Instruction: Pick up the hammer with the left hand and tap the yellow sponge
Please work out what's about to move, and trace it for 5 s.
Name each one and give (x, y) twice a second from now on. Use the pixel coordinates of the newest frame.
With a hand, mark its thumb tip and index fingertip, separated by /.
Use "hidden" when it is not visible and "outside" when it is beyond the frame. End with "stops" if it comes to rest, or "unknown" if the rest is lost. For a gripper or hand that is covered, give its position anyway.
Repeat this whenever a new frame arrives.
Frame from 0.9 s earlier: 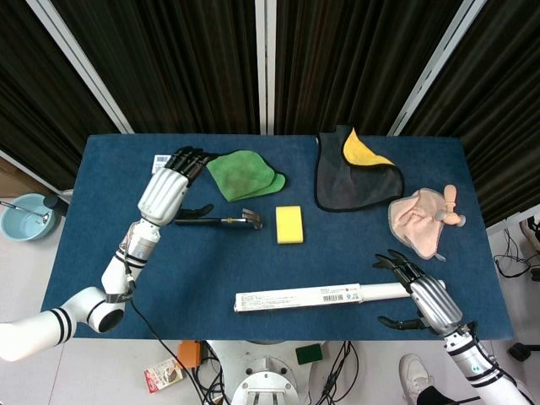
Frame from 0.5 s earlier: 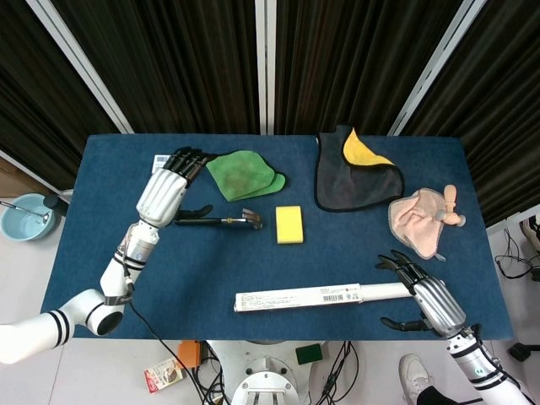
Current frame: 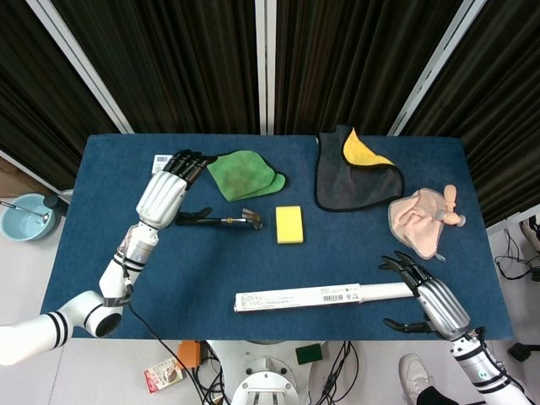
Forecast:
claw hammer with black handle: (219, 220) (219, 220) (219, 220) (219, 220) (219, 220) (219, 220) (217, 218) (218, 214) (223, 208) (239, 211) (248, 212)
left robot hand: (211, 209)/(218, 158) (218, 241)/(227, 201) (227, 238)/(234, 210) (229, 233)/(233, 212) (229, 226)/(232, 213) (227, 223)/(230, 213) (224, 221)/(227, 213) (226, 218)/(227, 209) (231, 212)/(235, 203) (246, 216)/(252, 207) (256, 216)/(263, 208)
right robot hand: (383, 321)/(378, 267) (404, 314)/(404, 259) (408, 313)/(409, 258) (411, 313)/(413, 259) (414, 313)/(418, 259) stops

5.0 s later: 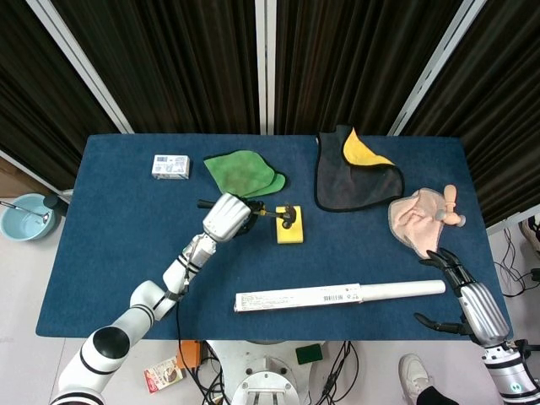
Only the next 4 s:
claw hammer with black handle: (248, 212) (251, 211) (249, 203) (249, 206) (249, 209) (251, 218) (234, 189) (196, 204) (189, 210)
left robot hand: (256, 216)/(263, 208) (259, 215)/(266, 208) (256, 208)/(262, 199) (257, 211)/(262, 202) (257, 213)/(262, 205) (258, 222)/(265, 213) (239, 193)/(241, 181) (203, 208)/(205, 196) (201, 223)/(197, 194)

